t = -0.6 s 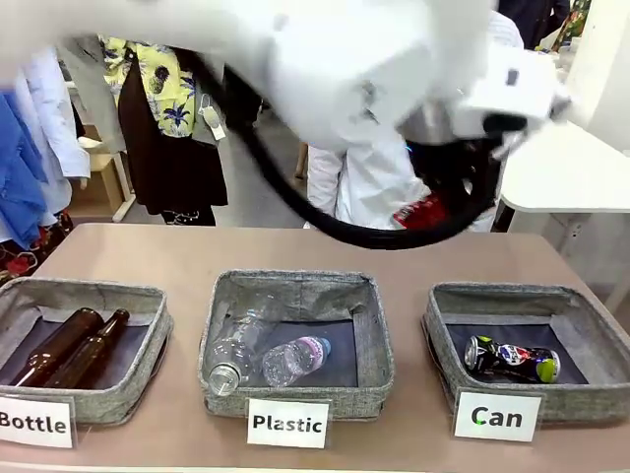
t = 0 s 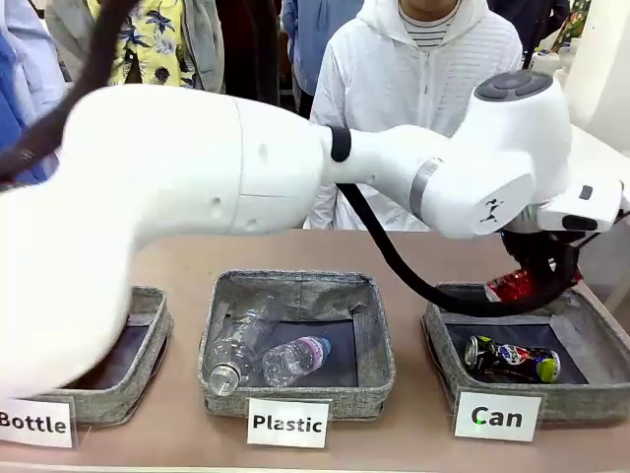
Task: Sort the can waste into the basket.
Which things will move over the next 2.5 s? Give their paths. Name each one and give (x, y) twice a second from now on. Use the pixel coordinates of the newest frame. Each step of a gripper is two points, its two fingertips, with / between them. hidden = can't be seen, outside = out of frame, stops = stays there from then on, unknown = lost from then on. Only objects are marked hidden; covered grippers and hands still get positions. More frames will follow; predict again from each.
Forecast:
red soda can: (533, 283) (535, 303) (537, 322) (537, 331) stops
robot's left gripper: (536, 289)/(529, 280) (532, 300)/(515, 280) (540, 294)/(515, 264) (517, 253)/(484, 223) (348, 192)/(310, 183) (119, 191)/(105, 234)
robot's right gripper: outside outside outside outside (526, 265)/(540, 247) (444, 271)/(461, 236)

